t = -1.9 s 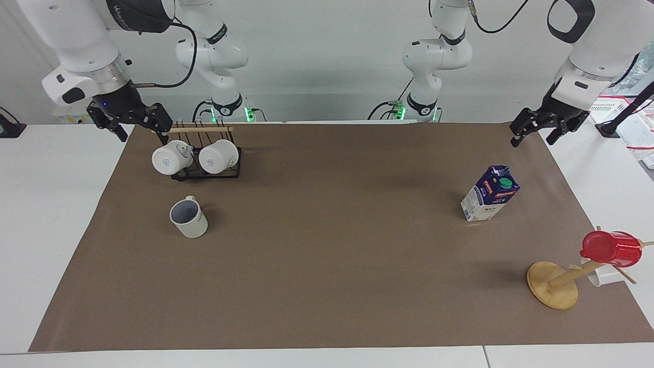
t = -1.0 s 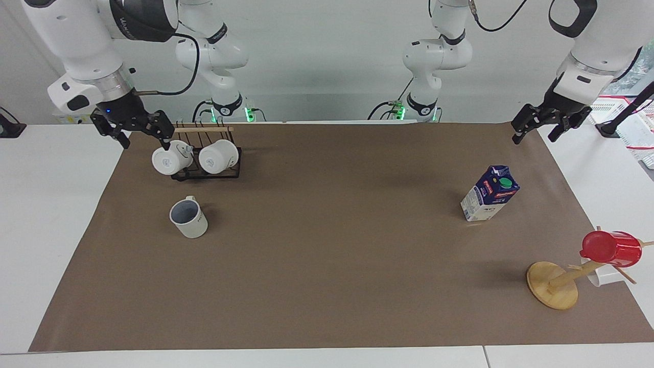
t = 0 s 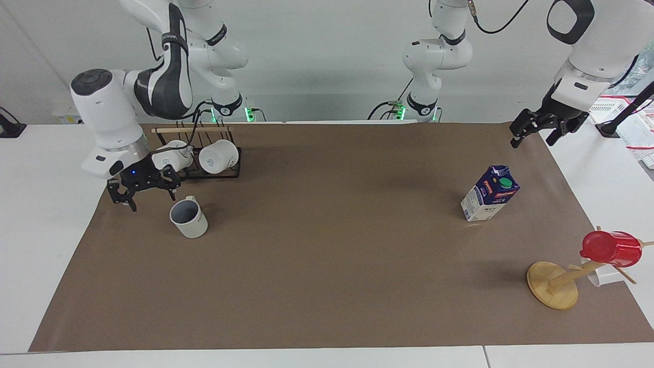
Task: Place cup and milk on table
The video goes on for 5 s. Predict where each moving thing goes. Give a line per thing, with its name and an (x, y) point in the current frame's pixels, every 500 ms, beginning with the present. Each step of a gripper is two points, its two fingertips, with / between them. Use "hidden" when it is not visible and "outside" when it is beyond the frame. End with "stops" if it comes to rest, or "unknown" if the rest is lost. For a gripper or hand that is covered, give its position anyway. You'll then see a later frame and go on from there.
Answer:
white cup: (189, 218) (189, 218) (189, 218) (191, 217) (209, 214) (274, 206) (296, 204) stops
blue and white milk carton: (489, 194) (489, 194) (489, 194) (489, 194) (490, 194) (493, 194) (491, 190) (462, 190) (406, 194) (359, 197) (341, 197)
robot's left gripper: (516, 146)/(549, 143) (507, 167)/(539, 164) (494, 183)/(523, 180) (491, 187)/(520, 184) (490, 187)/(518, 184) (498, 187)/(511, 186) (510, 171)/(524, 169) (468, 174)/(482, 172) (406, 180)/(420, 177) (355, 185)/(368, 181) (326, 186)/(340, 183)
robot's right gripper: (136, 208)/(172, 198) (152, 223)/(184, 213) (160, 225)/(186, 217) (175, 225)/(178, 223) (192, 219)/(194, 219) (272, 205)/(274, 205) (278, 207)/(280, 207) (283, 207)/(285, 206) (280, 207)/(290, 206) (229, 199)/(261, 200) (153, 172)/(189, 174)

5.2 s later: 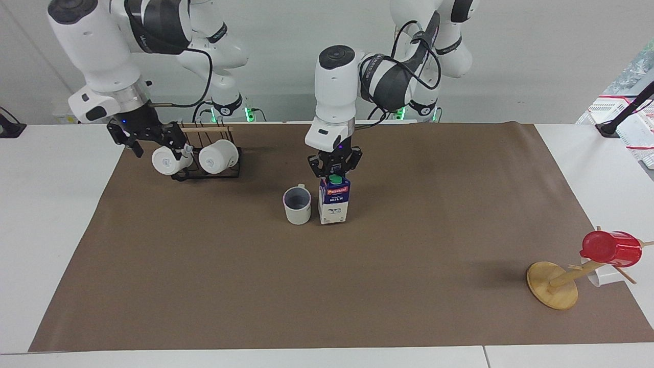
robot's left gripper: (328, 185)/(341, 181) (325, 183)/(339, 180) (325, 183)/(338, 180) (324, 183)/(337, 180) (316, 180)/(345, 174) (354, 159)/(385, 151) (438, 171)/(470, 165) (503, 148)/(537, 144) (508, 137)/(541, 134) (516, 135)/(550, 132) (522, 135)/(555, 132)
robot's right gripper: (143, 156)/(179, 158) (124, 133)/(161, 138) (131, 137)/(168, 141) (130, 138)/(168, 142) (129, 138)/(167, 141) (131, 135)/(169, 138) (136, 136)/(175, 139) stops

